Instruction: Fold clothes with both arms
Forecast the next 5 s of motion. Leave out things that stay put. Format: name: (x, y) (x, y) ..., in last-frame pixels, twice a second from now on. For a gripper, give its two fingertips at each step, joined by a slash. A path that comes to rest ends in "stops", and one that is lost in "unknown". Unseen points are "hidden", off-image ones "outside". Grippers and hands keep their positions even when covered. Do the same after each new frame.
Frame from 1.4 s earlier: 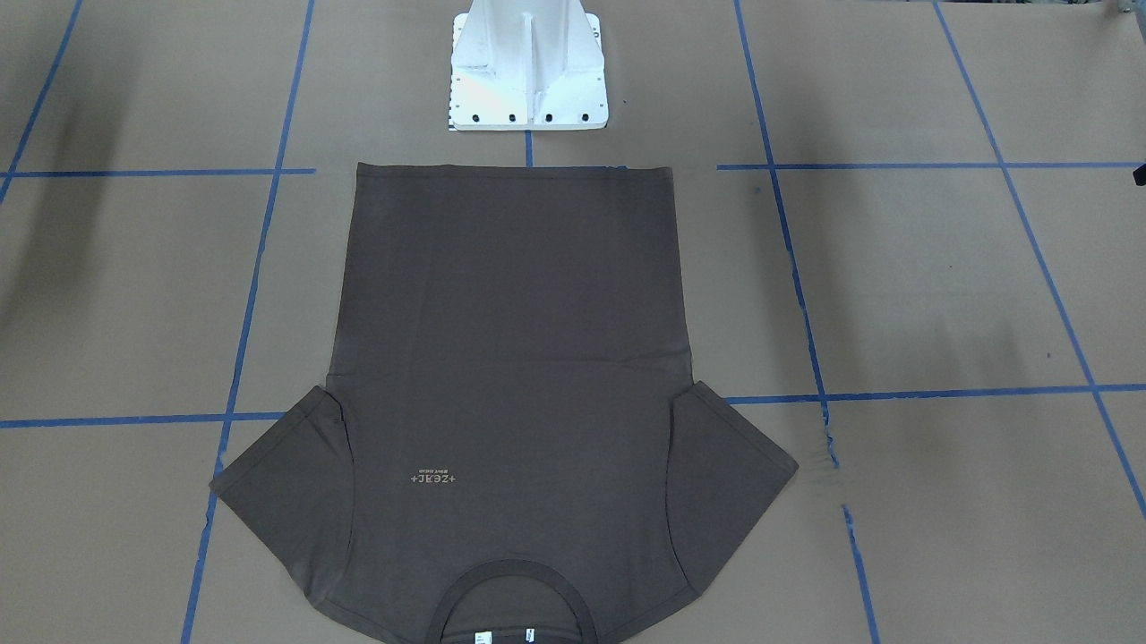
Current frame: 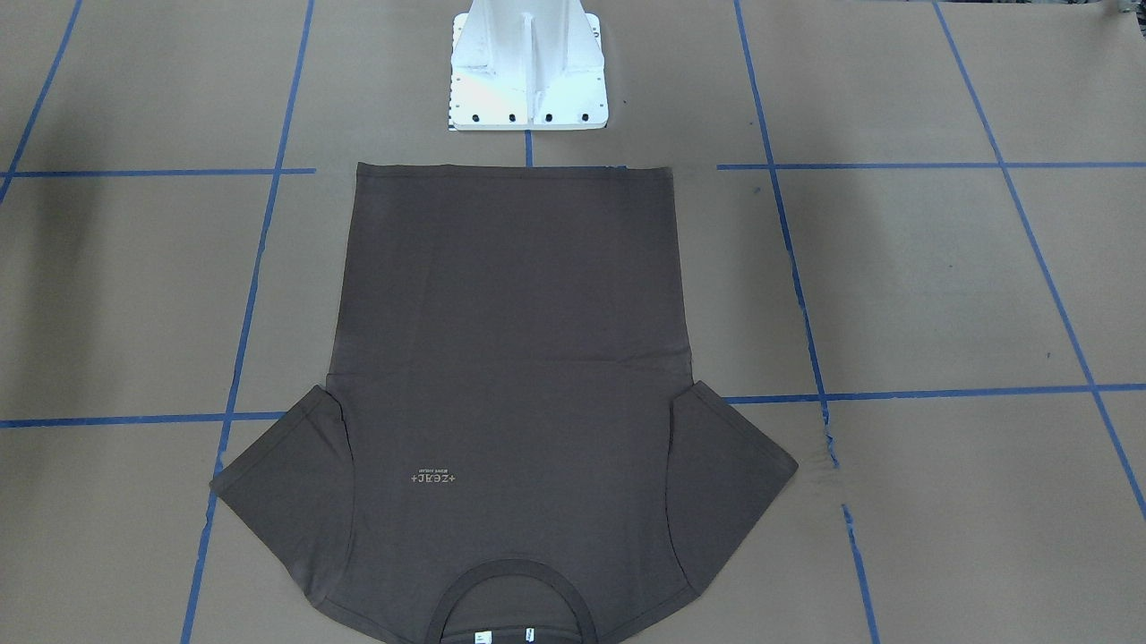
robot's right gripper: outside outside (76, 441)/(8, 452) (218, 457)/(172, 461) (231, 482)/(196, 484) (224, 490)/(191, 492) (228, 490)/(195, 493) (234, 492)/(205, 495) (233, 493)/(210, 495) (232, 499)/(232, 499) (228, 501)/(228, 501)

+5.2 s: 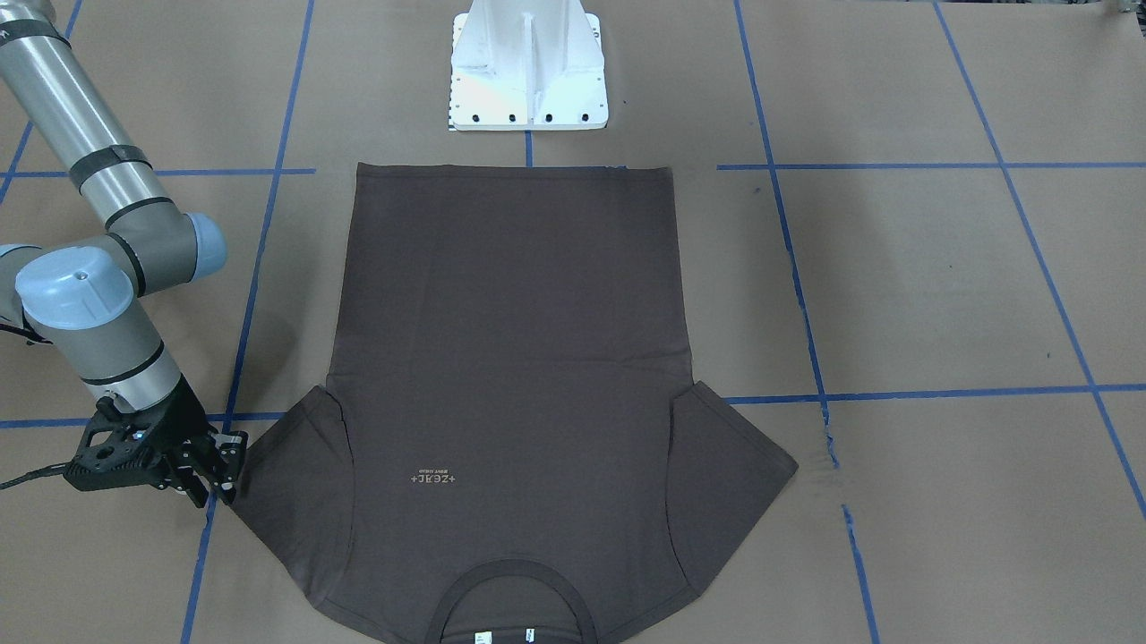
robot's left gripper: outside outside outside outside outside outside outside outside outside (1097, 387)/(1008, 354) (930, 418)/(855, 400)
robot's right gripper: (232, 501)/(213, 503) (239, 499)/(197, 504) (236, 500)/(203, 504) (239, 498)/(211, 501) (234, 499)/(234, 499) (277, 492)/(276, 492) (381, 487)/(380, 487) (429, 488)/(402, 485) (382, 496)/(299, 501) (112, 498)/(16, 519) outside

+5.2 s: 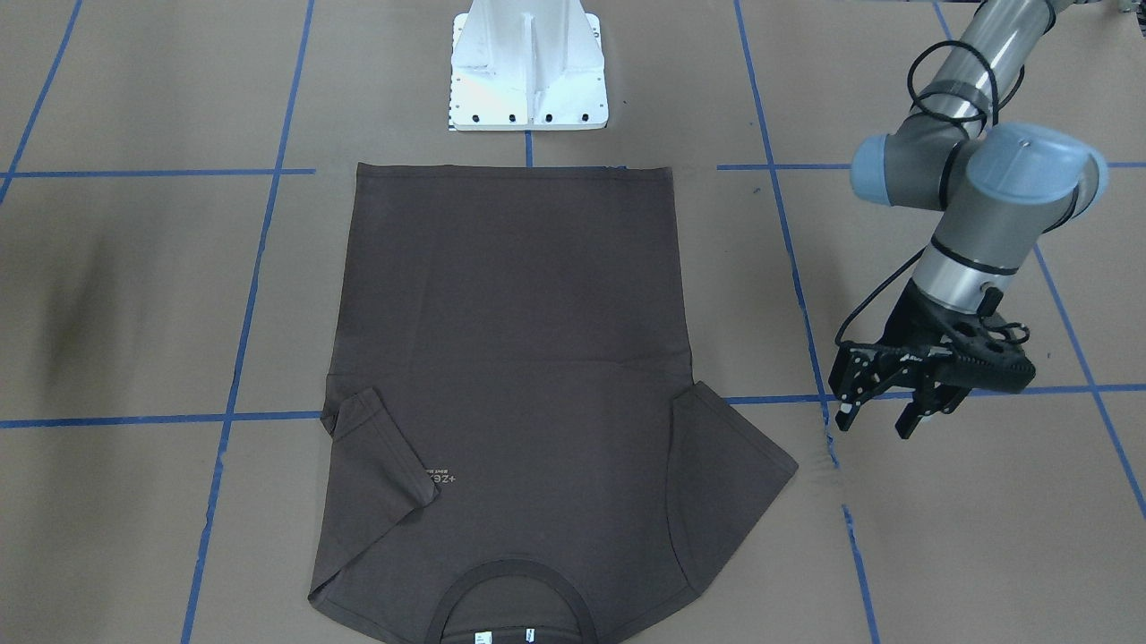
robot's left gripper: (900, 433)/(841, 425) (848, 472)/(803, 469) (809, 462)/(769, 461) (803, 464)/(766, 464) (806, 466)/(770, 466) (796, 466)/(775, 466) (780, 465)/(779, 465) (743, 471)/(742, 471) (686, 462)/(684, 462) (662, 455)/(660, 455) (674, 433)/(622, 433)

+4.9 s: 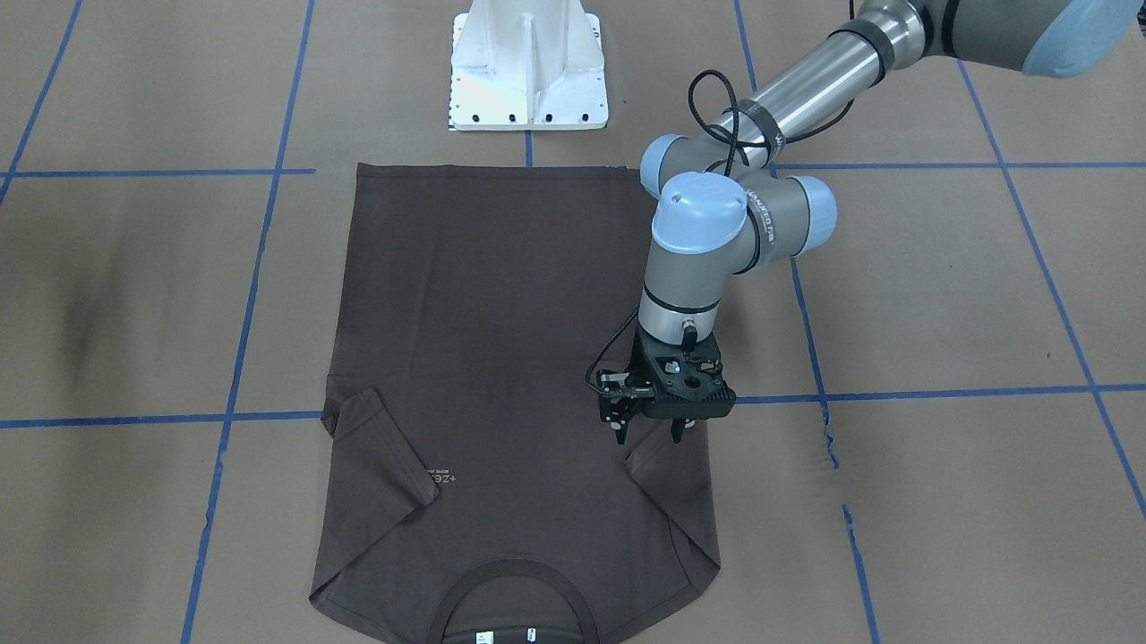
robot's left gripper: (670, 441)/(628, 442) (683, 363)/(616, 354) (658, 261)/(598, 247) (659, 199)/(607, 192) (669, 189)/(628, 188) (681, 181)/(641, 181) (678, 175)/(641, 175) (672, 175)/(644, 175) (658, 176)/(656, 176) stops
robot's right gripper: outside (161, 299)/(85, 315) (322, 207)/(261, 212) (367, 158)/(312, 161) (371, 150)/(315, 154) (371, 149)/(315, 153) (372, 148)/(316, 153) (372, 148)/(316, 152) (372, 148)/(317, 152) (366, 163)/(322, 161) (371, 168)/(330, 164)

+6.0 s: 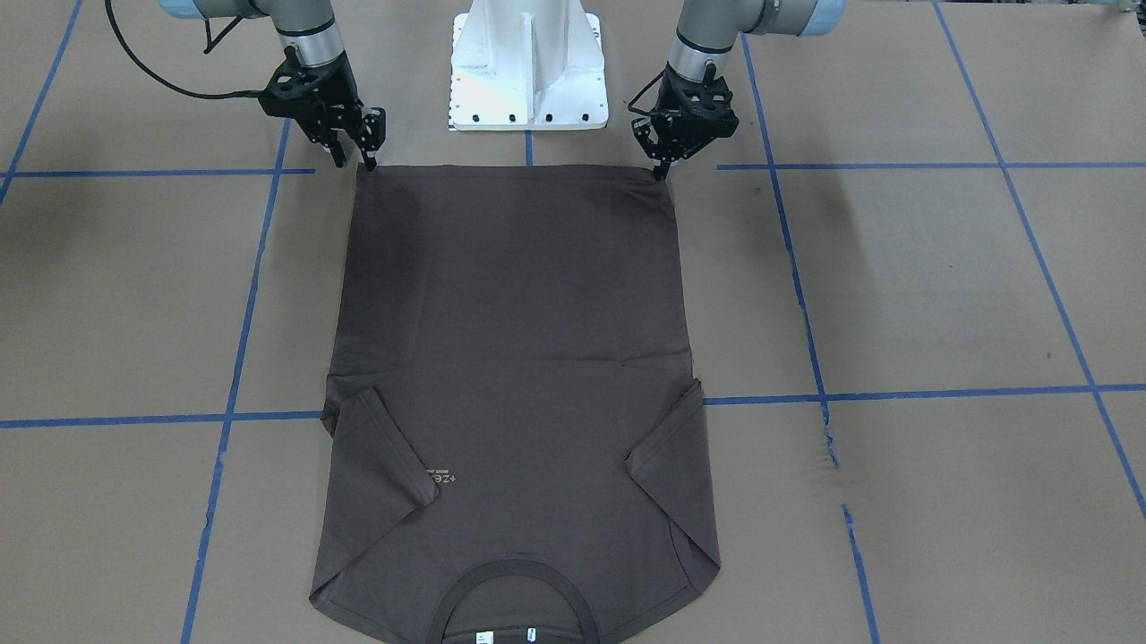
dark brown T-shirt: (514, 411) (513, 396) (513, 381) (512, 365) (515, 370) (518, 374) (521, 379) (523, 384) stops
robot's left gripper: (658, 179)/(657, 179) (660, 181)/(659, 181) (660, 180)/(659, 180) (668, 116)/(667, 116) (682, 56)/(681, 55) (705, 162)/(704, 162) (723, 279)/(722, 279) (721, 390)/(720, 390) (720, 438)/(719, 438) (719, 440)/(719, 439) (751, 411)/(706, 403)
robot's right gripper: (373, 171)/(344, 168) (374, 168)/(368, 168) (372, 168)/(371, 168) (349, 101)/(348, 101) (325, 55)/(324, 55) (337, 143)/(336, 142) (326, 288)/(325, 288) (342, 411)/(341, 411) (352, 440)/(351, 439) (347, 441)/(345, 440) (348, 449)/(300, 442)

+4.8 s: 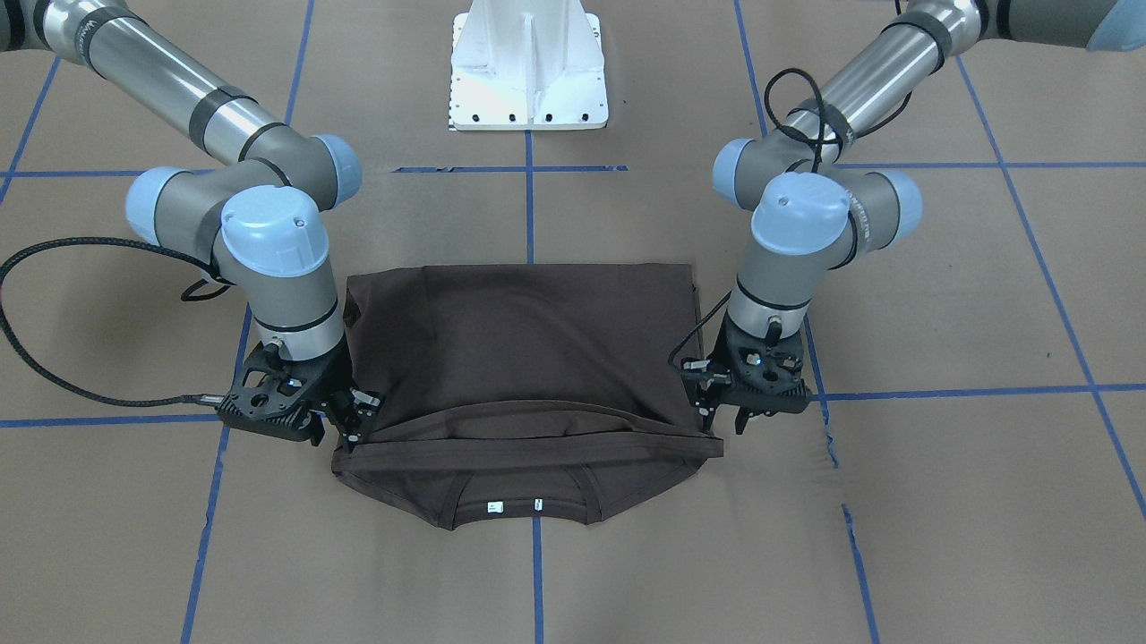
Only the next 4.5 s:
dark brown T-shirt: (525, 388) (525, 388) (525, 388) (525, 388) (528, 389) (548, 391) (567, 393) (591, 401) (637, 436) (683, 471)
robot's left gripper: (732, 430)/(711, 427) (766, 368)/(701, 353) (717, 289)/(674, 284) (689, 274)/(667, 273) (692, 275)/(670, 274) (686, 275)/(674, 274) (689, 272)/(688, 272) (800, 373)/(798, 373) (865, 539)/(863, 539) (891, 555)/(865, 553)
robot's right gripper: (351, 447)/(325, 442) (344, 435)/(271, 430) (340, 427)/(267, 422) (340, 423)/(266, 419) (339, 423)/(265, 419) (337, 423)/(264, 419) (336, 424)/(262, 419) (340, 422)/(267, 417) (355, 416)/(282, 411) (429, 407)/(363, 399)

